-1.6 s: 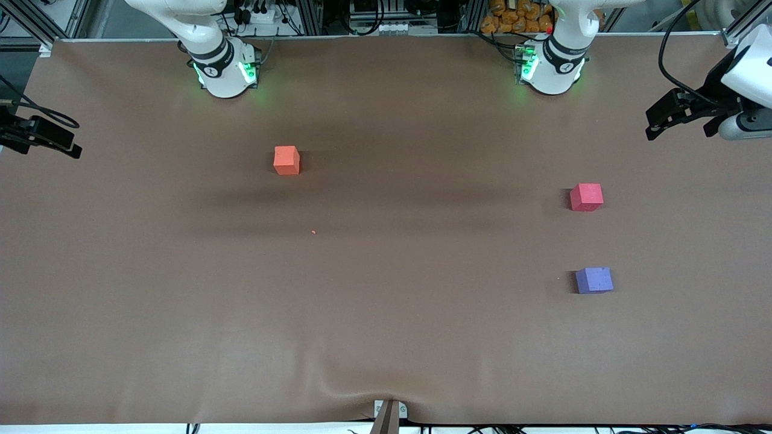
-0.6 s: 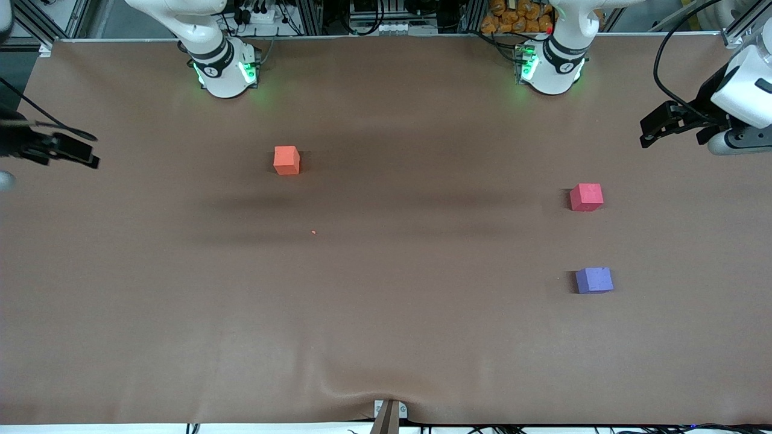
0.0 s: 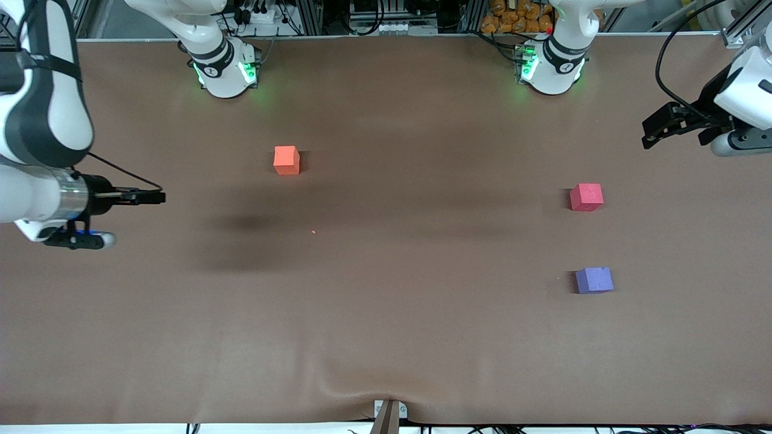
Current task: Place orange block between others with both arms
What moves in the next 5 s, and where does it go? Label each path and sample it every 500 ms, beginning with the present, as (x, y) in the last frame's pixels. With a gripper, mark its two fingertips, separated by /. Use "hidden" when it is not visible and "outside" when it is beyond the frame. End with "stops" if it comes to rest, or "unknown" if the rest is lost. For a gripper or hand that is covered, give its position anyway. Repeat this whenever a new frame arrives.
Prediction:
robot's right gripper: (126, 196)/(162, 197) (168, 190)/(202, 189) (207, 184)/(240, 179) (240, 181)/(270, 175) (261, 169)/(290, 162) (265, 166)/(294, 159) (285, 155)/(315, 150) (272, 157)/(302, 154) (265, 161)/(294, 157) (267, 163)/(295, 159) (274, 163)/(291, 161)

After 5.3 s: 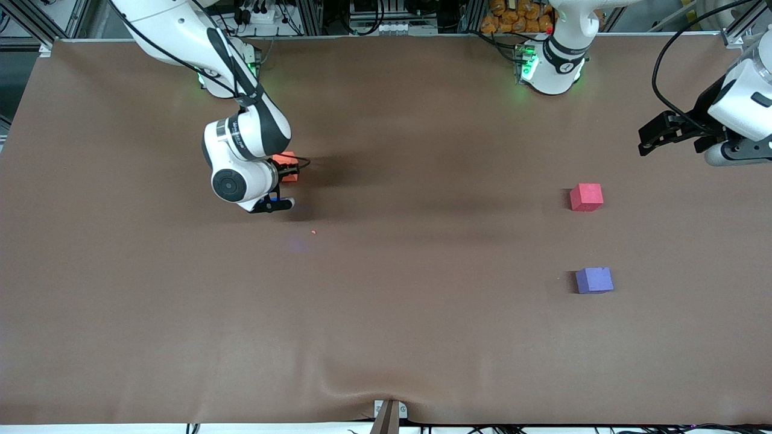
orange block: (285, 166) (294, 202) (323, 234) (353, 233) (389, 223) (402, 221) (409, 228) stops
robot's left gripper: (643, 152)/(694, 148) (643, 152)/(694, 149) (641, 155)/(691, 152) (647, 158)/(696, 153) (658, 158)/(708, 153) (660, 157)/(710, 152) (660, 157)/(709, 152) (655, 158)/(704, 154) (590, 185)/(636, 185) (481, 213)/(522, 210) (416, 237)/(453, 232)
robot's right gripper: (275, 170)/(292, 168) (281, 205)/(298, 202) (312, 236)/(329, 232) (342, 235)/(359, 230) (380, 226)/(398, 223) (395, 223)/(413, 220) (394, 225)/(421, 220) (390, 231)/(421, 225) (344, 251)/(379, 245) (220, 276)/(260, 268) (92, 230)/(137, 227)

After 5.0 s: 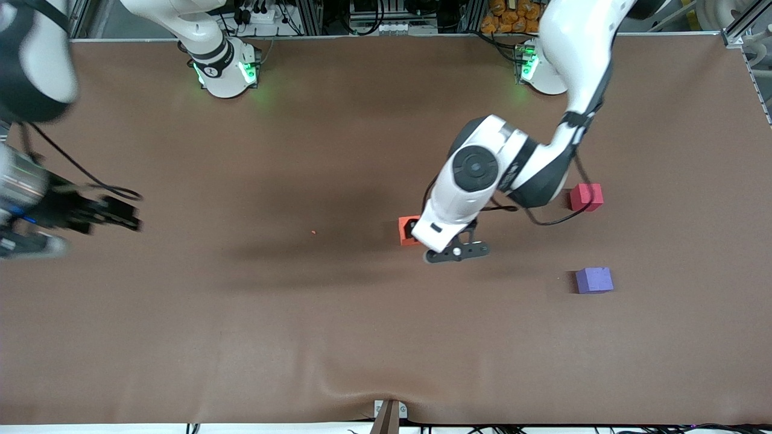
orange block: (410, 230) hidden hidden hidden (413, 227) (421, 233) hidden (594, 247) (590, 242) stops
robot's left gripper: (415, 238)/(451, 232) (393, 240)/(426, 233) (396, 238)/(428, 231) (399, 236)/(430, 229) (395, 231)/(426, 223) (405, 233)/(423, 229) (462, 251)/(482, 248) (571, 249)/(592, 249) (587, 239)/(606, 238) (580, 236)/(598, 236) (590, 237)/(608, 237)
robot's right gripper: (87, 228)/(133, 225) (7, 149)/(58, 149) outside/(41, 145) outside/(55, 140) stops

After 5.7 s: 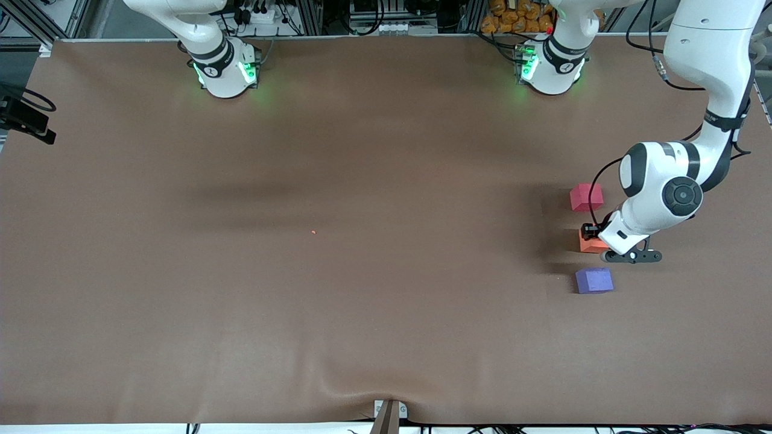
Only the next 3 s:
robot's left gripper: (587, 238)/(605, 237) (583, 239)/(602, 239) (583, 239)/(601, 239) (581, 242)/(614, 241) (623, 233)/(666, 232) (640, 202)/(688, 202) (653, 172)/(704, 172)

